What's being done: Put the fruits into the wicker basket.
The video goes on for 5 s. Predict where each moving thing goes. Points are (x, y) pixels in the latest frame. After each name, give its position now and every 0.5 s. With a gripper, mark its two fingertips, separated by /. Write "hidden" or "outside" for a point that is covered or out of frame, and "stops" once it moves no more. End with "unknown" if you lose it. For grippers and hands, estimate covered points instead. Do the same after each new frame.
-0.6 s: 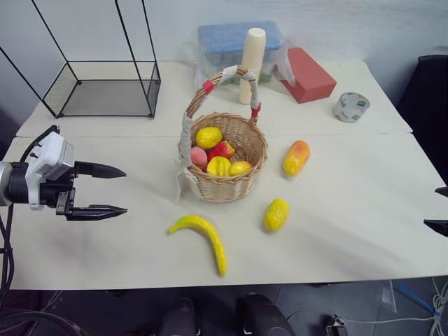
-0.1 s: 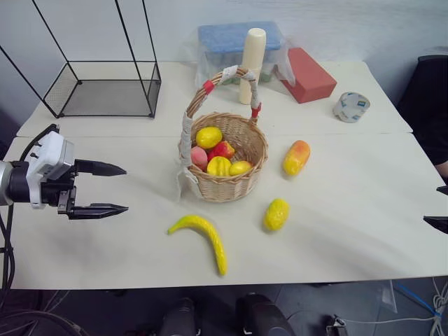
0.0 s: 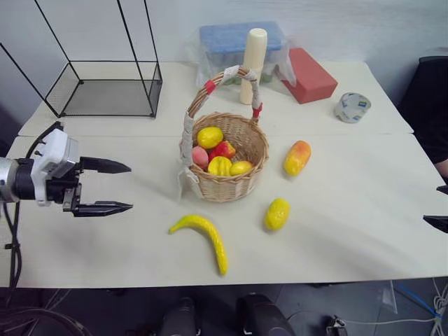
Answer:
yellow banana: (208, 235) (210, 234) (211, 235) (202, 229) (190, 181) (220, 155) (242, 137) (237, 150) (237, 151) (232, 150) (231, 150)
bumpy yellow lemon: (277, 214) (280, 215) (282, 215) (281, 214) (283, 215) (283, 215) (283, 215) (281, 215) (281, 215) (277, 214) (268, 200)
left gripper: (132, 169)/(134, 206) (170, 190)/(165, 224) (201, 208)/(191, 236) (196, 207)/(194, 218) (174, 168)/(179, 181) (204, 159)/(209, 166) (225, 154)/(231, 161) (209, 167)/(223, 194) (188, 191)/(178, 235) (191, 188)/(180, 231) (189, 173)/(185, 215)
right gripper: (435, 189)/(423, 217) (384, 200)/(375, 239) (344, 208)/(336, 255) (344, 204)/(333, 249) (340, 195)/(328, 238) (338, 184)/(323, 226) (336, 177)/(319, 217) (335, 179)/(318, 218) (315, 197)/(310, 235) (277, 200)/(281, 230) (266, 190)/(265, 209)

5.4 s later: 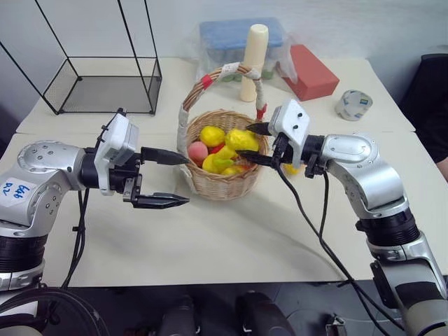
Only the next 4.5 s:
yellow banana: (230, 149) (230, 148) (228, 148) (227, 148) (224, 148) (223, 148) (223, 149) (225, 149) (308, 160) (375, 169)
bumpy yellow lemon: (242, 141) (246, 155) (244, 155) (243, 155) (239, 155) (239, 155) (238, 155) (239, 155) (323, 169) (391, 181)
orange-yellow mango: (296, 156) (296, 155) (295, 152) (296, 149) (293, 139) (255, 137) (225, 136) (226, 136) (309, 144) (377, 152)
wicker basket: (223, 146) (221, 146) (218, 146) (217, 146) (214, 146) (213, 146) (212, 146) (214, 146) (299, 154) (368, 162)
left gripper: (190, 162)/(190, 200) (193, 163)/(193, 202) (195, 157)/(197, 198) (197, 154)/(199, 195) (199, 144)/(202, 186) (200, 141)/(204, 183) (201, 139)/(206, 181) (202, 136)/(207, 178) (215, 132)/(220, 175) (227, 128)/(231, 172)
right gripper: (245, 127)/(235, 151) (326, 127)/(305, 148) (324, 137)/(307, 148) (311, 140)/(301, 146) (298, 134)/(292, 136) (286, 120)/(268, 128) (269, 103)/(241, 116) (245, 105)/(234, 106) (341, 117)/(331, 117) (413, 134)/(405, 133)

